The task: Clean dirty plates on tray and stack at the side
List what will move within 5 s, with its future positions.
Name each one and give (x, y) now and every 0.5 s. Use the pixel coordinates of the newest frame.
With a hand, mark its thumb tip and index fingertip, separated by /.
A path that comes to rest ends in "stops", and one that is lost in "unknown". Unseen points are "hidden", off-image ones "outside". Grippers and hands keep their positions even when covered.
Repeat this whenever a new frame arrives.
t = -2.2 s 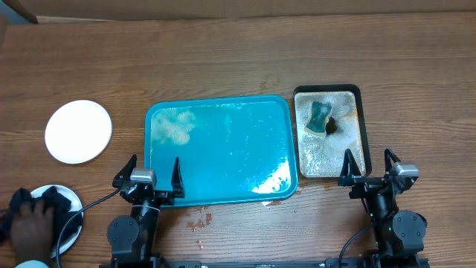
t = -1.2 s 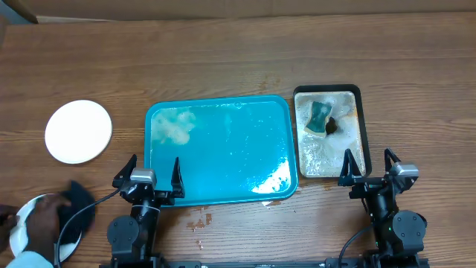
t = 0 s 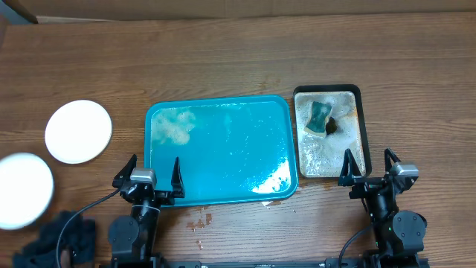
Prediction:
pale blue plate: (18, 191) (79, 182) (139, 173) (170, 169) (181, 169) stops
white plate: (78, 132) (78, 132) (78, 132) (78, 132) (78, 132) (78, 132) (72, 128) (72, 129) (102, 109) (177, 103) (218, 114)
hand on the left: outside outside (134, 151)/(133, 144) (114, 139)/(114, 130) (80, 120)/(82, 106) (55, 130)/(48, 121) (42, 120)/(39, 113) (42, 120)/(40, 110) (69, 105)/(67, 97) (144, 99)/(143, 91) (186, 103)/(187, 96)

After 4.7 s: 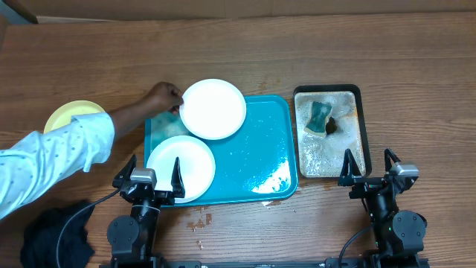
white plate: (213, 109) (222, 117) stops
yellow-green plate: (76, 132) (76, 132) (69, 123) (76, 135) (138, 209) (202, 189) (254, 173) stops
hand on the left: (182, 101)/(182, 94) (188, 104)/(190, 98) (101, 119)/(98, 112) (41, 141)/(35, 133) (77, 186)/(75, 167) outside outside outside outside outside outside
hand on the right: outside outside outside outside (161, 249)/(185, 248) (219, 221)/(237, 220) (266, 199)/(278, 198) outside outside outside outside

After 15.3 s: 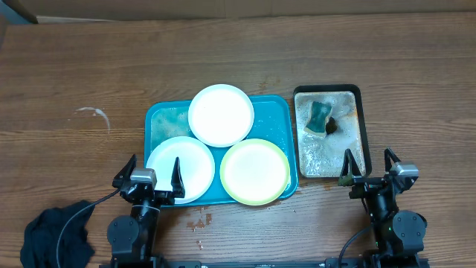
small wooden spoon: hidden hidden hidden hidden hidden (215, 192) (203, 185) (198, 184) (176, 180) (153, 176) (138, 170)
hand on the right: outside outside outside outside outside (226, 200)/(231, 202) (203, 186)/(208, 185) (200, 186)/(205, 185) (185, 188)/(190, 184) (170, 189)/(176, 183) (158, 184)/(163, 176)

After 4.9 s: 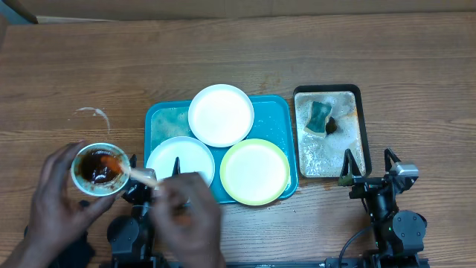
cup of brown sauce: (100, 169) (117, 165) (125, 139) (84, 194) (58, 266) hidden hidden hidden (158, 204) (156, 195) (152, 180)
small wooden spoon: (135, 173) (151, 156) (184, 129) (231, 121) (238, 126) (243, 129) (243, 149) (226, 178) (209, 206) (213, 210) (232, 197)
hand on the left: (123, 191)/(86, 142) (138, 188)/(104, 138) (146, 163)/(110, 116) (123, 181)/(79, 133) outside outside outside outside (176, 231)/(150, 177) (174, 221)/(146, 169) (170, 205)/(139, 154)
hand on the right: (158, 190)/(164, 182) (157, 160)/(158, 153) (210, 142)/(211, 133) (240, 130)/(245, 128) (239, 129)/(244, 127) (243, 135)/(247, 132) (246, 165)/(250, 164) (236, 191)/(240, 188) (226, 217)/(229, 212) (230, 223)/(234, 219) (244, 216)/(248, 213)

